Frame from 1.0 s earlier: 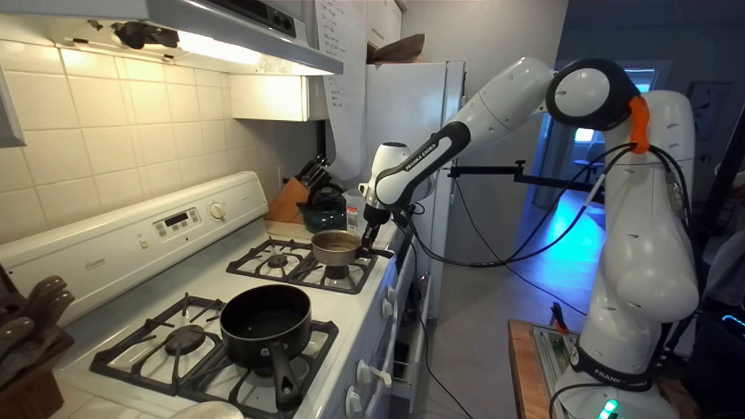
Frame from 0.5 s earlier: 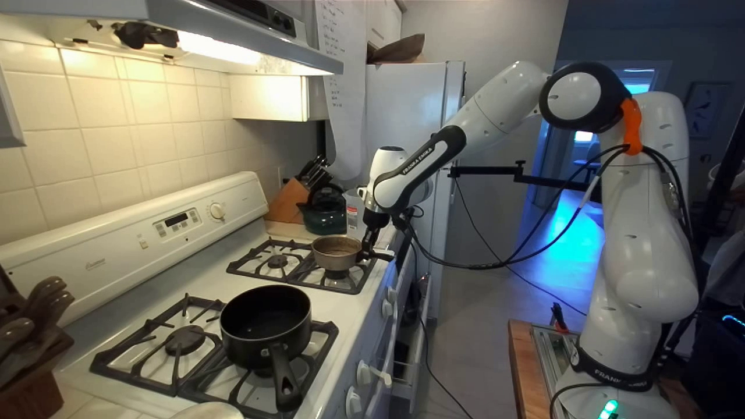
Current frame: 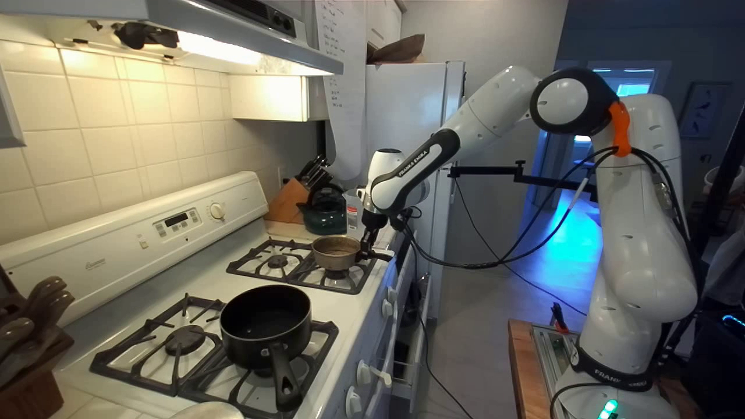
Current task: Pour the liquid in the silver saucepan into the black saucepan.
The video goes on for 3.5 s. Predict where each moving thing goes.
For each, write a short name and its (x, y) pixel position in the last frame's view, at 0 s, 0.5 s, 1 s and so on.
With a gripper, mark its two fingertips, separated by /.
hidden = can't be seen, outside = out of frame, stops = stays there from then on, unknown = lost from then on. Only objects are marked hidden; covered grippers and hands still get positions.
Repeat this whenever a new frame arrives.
gripper: (367, 254)/(365, 257) (366, 253)/(364, 257) (365, 248)/(360, 255) (365, 241)/(356, 254) (356, 237)/(349, 250) (348, 232)/(339, 245) (348, 233)/(336, 247) (344, 227)/(332, 241)

